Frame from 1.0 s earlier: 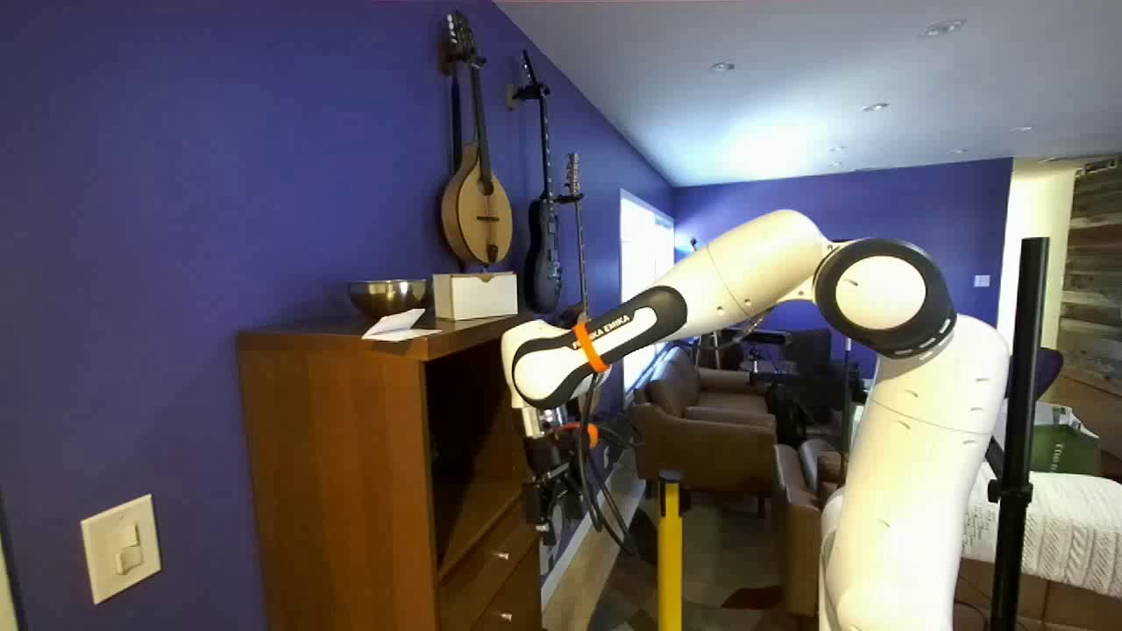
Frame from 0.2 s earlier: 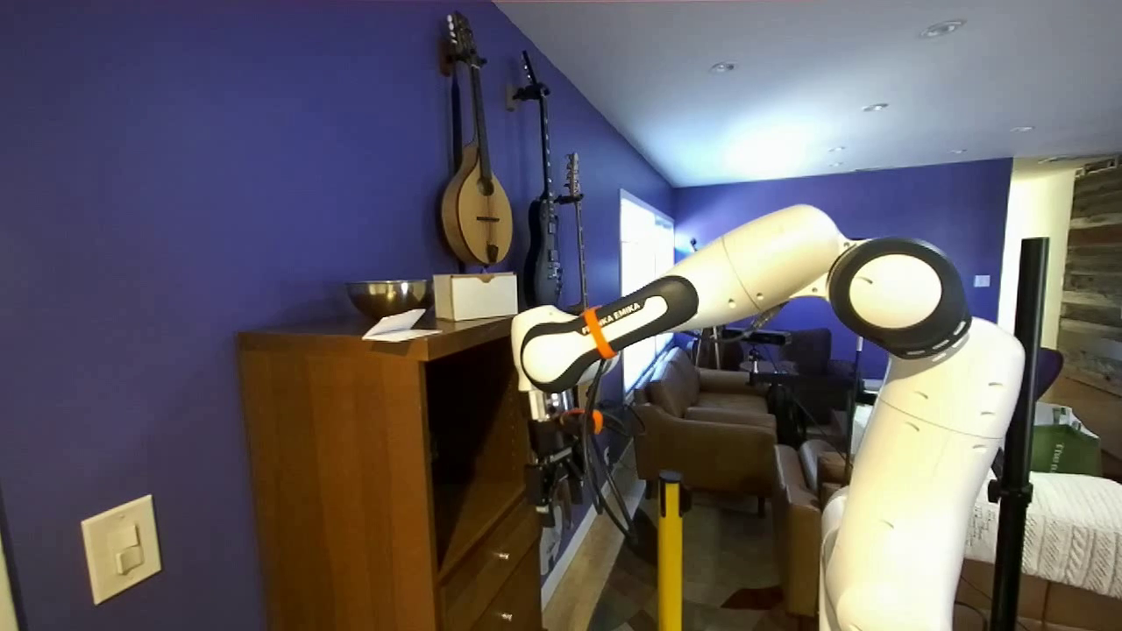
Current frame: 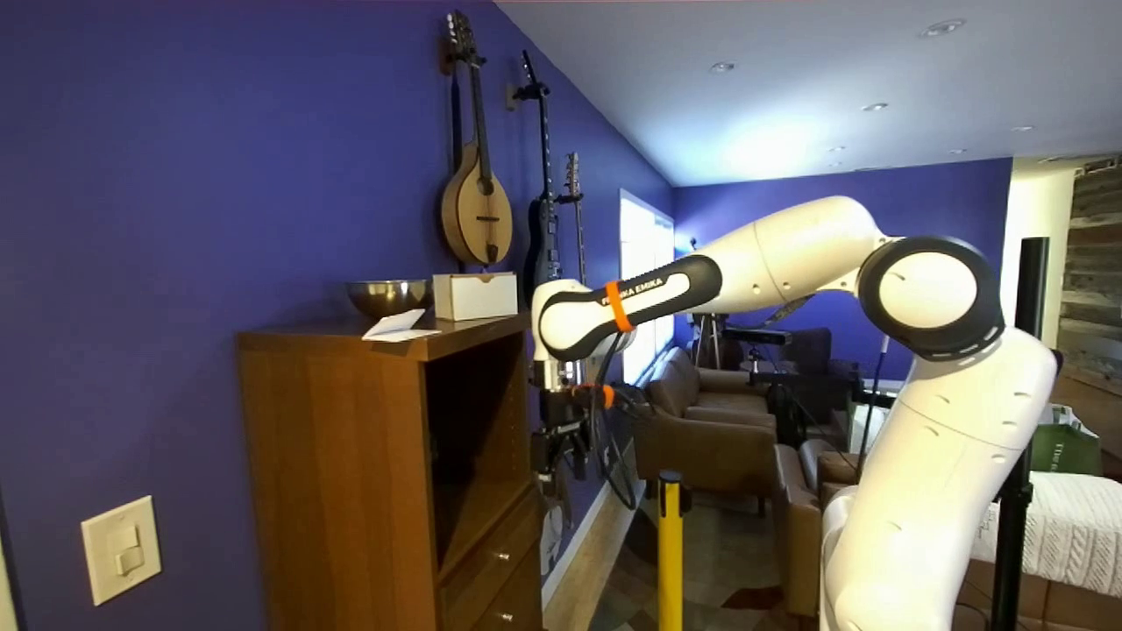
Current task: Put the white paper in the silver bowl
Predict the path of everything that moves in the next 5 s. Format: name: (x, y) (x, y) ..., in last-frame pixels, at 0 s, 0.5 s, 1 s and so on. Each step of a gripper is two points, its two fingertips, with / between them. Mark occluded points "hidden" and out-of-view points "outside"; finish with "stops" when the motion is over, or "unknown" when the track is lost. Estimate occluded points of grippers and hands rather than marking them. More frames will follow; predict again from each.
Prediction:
white paper: (398, 326) (398, 326) (398, 326) (398, 326) (398, 326) (398, 326) (398, 326) (398, 326) (397, 325) (391, 316) (380, 286)
gripper: (581, 477)/(552, 493) (586, 390)/(552, 382) (545, 331)/(509, 303) (515, 326)/(476, 293) (471, 306)/(425, 254) (406, 293)/(373, 251) (408, 296)/(379, 264) (419, 307)/(389, 280) (404, 316)/(391, 306) (393, 298)/(392, 298) (393, 268)/(393, 267)

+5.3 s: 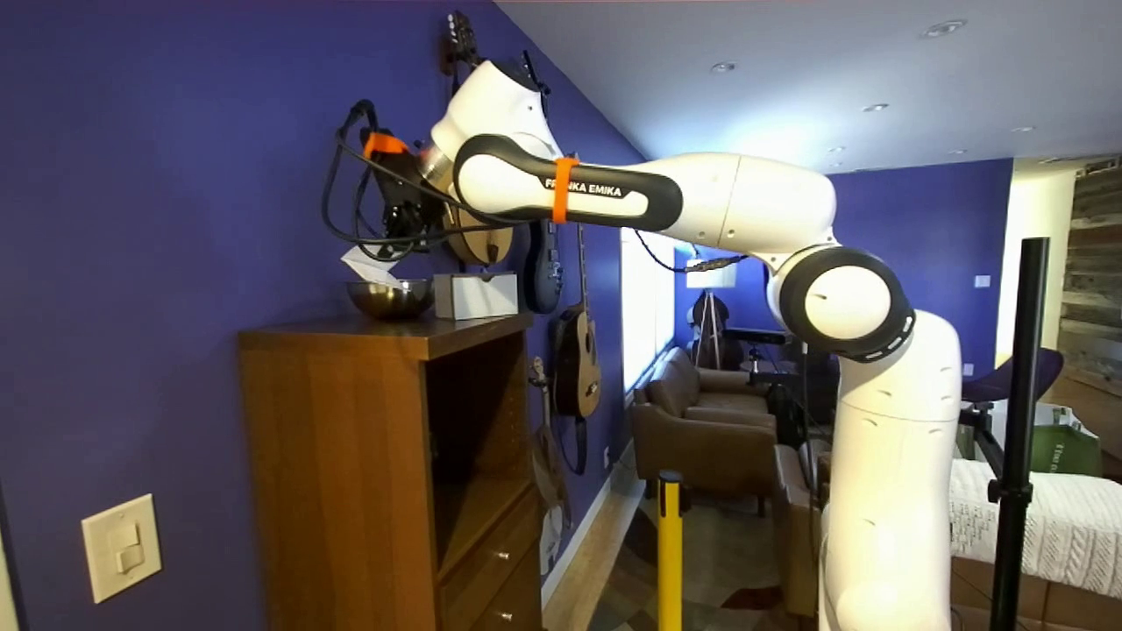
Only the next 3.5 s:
white paper: (373, 266) (372, 235) (379, 233) hidden hidden hidden hidden hidden
gripper: (386, 253)/(386, 253) (385, 225)/(385, 224) (400, 221)/(401, 218) (408, 236)/(417, 214) (405, 234)/(412, 200) (463, 206)/(451, 176) (519, 240)/(489, 215) (580, 270)/(538, 251)

